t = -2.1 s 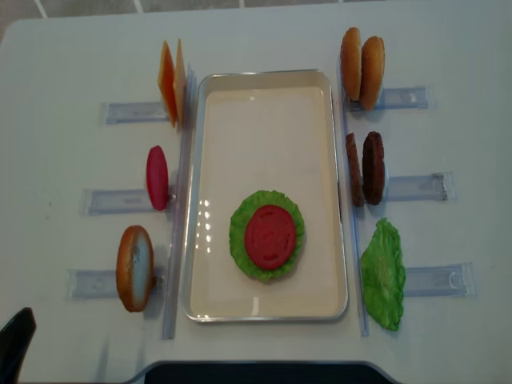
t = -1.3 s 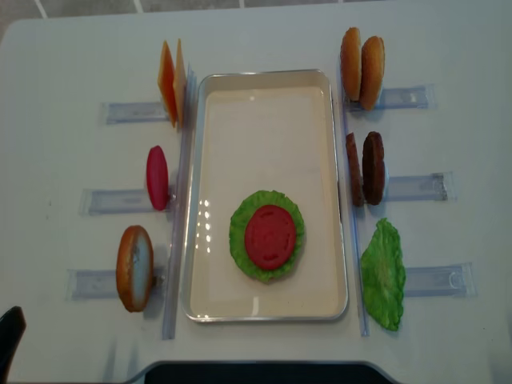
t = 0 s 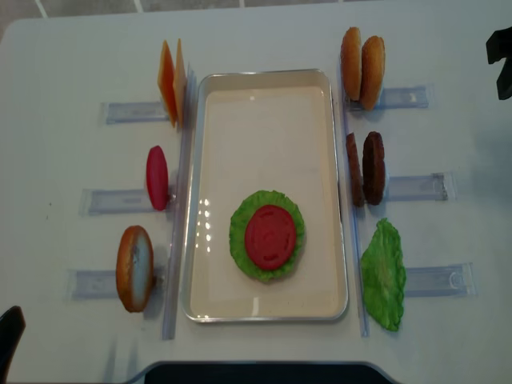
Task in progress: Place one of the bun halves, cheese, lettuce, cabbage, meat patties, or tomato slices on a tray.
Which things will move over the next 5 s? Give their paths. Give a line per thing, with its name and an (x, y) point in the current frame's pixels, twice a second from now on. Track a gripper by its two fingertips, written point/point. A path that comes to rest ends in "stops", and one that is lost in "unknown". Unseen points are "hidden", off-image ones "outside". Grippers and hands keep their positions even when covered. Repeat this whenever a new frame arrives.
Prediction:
brown meat patty: (354, 170) (354, 170) (354, 170) (354, 170) (354, 170) (354, 170) (354, 170) (354, 170) (354, 170) (358, 168) (366, 165)
right gripper: (501, 99)/(510, 102) (451, 111)/(479, 113) (405, 122)/(446, 123) (368, 132)/(409, 131) (349, 151)/(388, 149) (339, 146)/(378, 144) (333, 157)/(373, 154) (334, 161)/(372, 157) (338, 165)/(370, 160) (348, 166)/(369, 162) (362, 158)/(370, 156)

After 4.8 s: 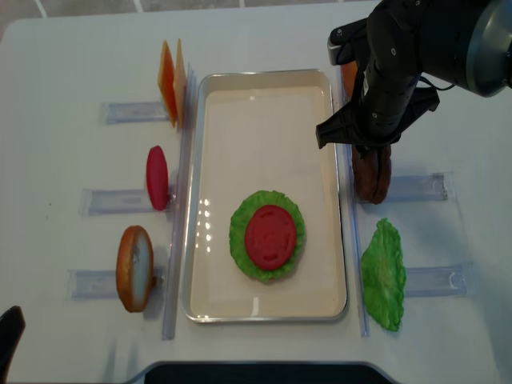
brown meat patty: (365, 166) (367, 162) (342, 153) (313, 169) (285, 189) (271, 208) (267, 222) (266, 226) (267, 228) (270, 230) (273, 233)
right gripper: (360, 158)/(369, 157) (364, 155)/(372, 153) (340, 143)/(349, 143) (314, 156)/(323, 158) (289, 175)/(298, 178) (275, 193)/(283, 196) (270, 206)/(278, 209) (268, 210)/(276, 212) (269, 212)/(281, 215) (270, 213)/(293, 218) (272, 214)/(305, 221)

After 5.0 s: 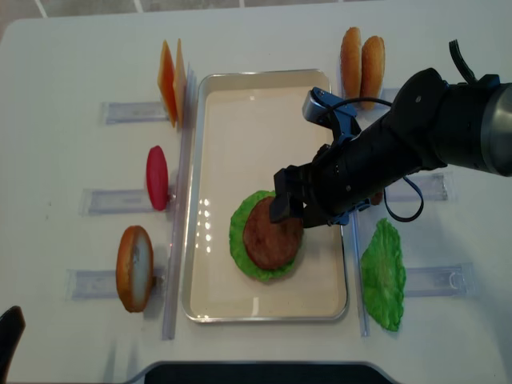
right gripper: (272, 214)/(305, 221) (283, 177)/(320, 181) (295, 141)/(336, 140) (362, 109)/(406, 107) (434, 93)/(478, 98) (465, 136)/(492, 142) (496, 179)/(506, 186) outside outside outside outside

